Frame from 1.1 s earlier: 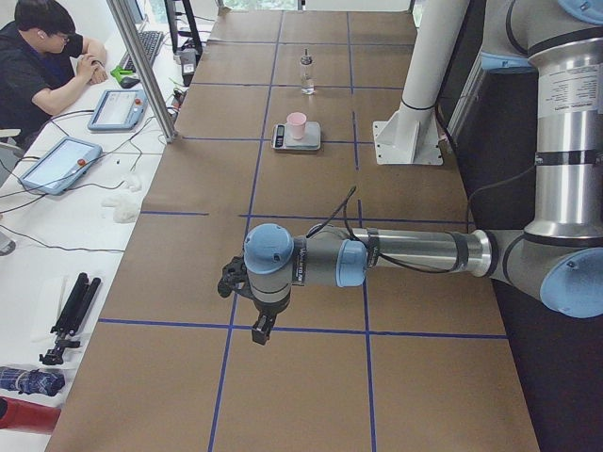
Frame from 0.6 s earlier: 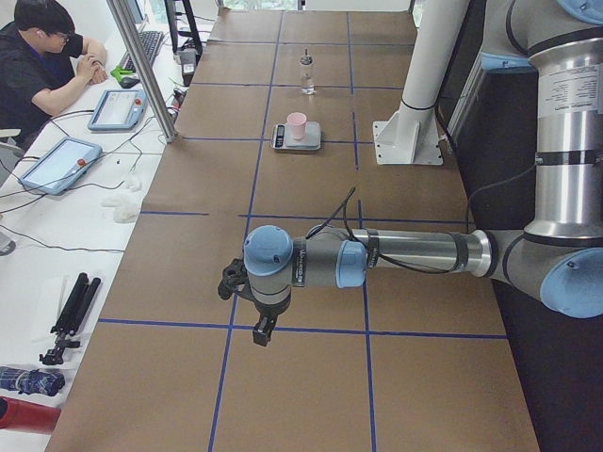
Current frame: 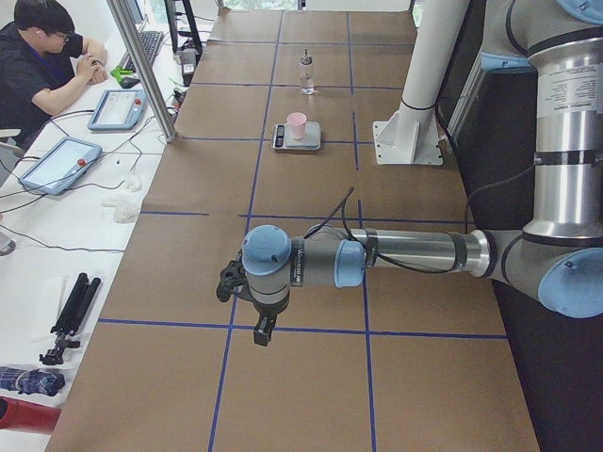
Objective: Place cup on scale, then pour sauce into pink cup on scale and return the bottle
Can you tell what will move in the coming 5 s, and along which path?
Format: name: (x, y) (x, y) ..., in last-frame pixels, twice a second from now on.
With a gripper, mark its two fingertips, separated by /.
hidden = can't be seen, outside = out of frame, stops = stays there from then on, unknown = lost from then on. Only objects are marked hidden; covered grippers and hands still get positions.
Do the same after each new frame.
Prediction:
robot's left gripper: (267, 337)/(280, 303) (266, 338)/(276, 303) (262, 352)/(274, 317) (261, 357)/(273, 322) (262, 358)/(273, 323) (262, 358)/(274, 323) (263, 358)/(274, 323) (266, 360)/(276, 324) stops

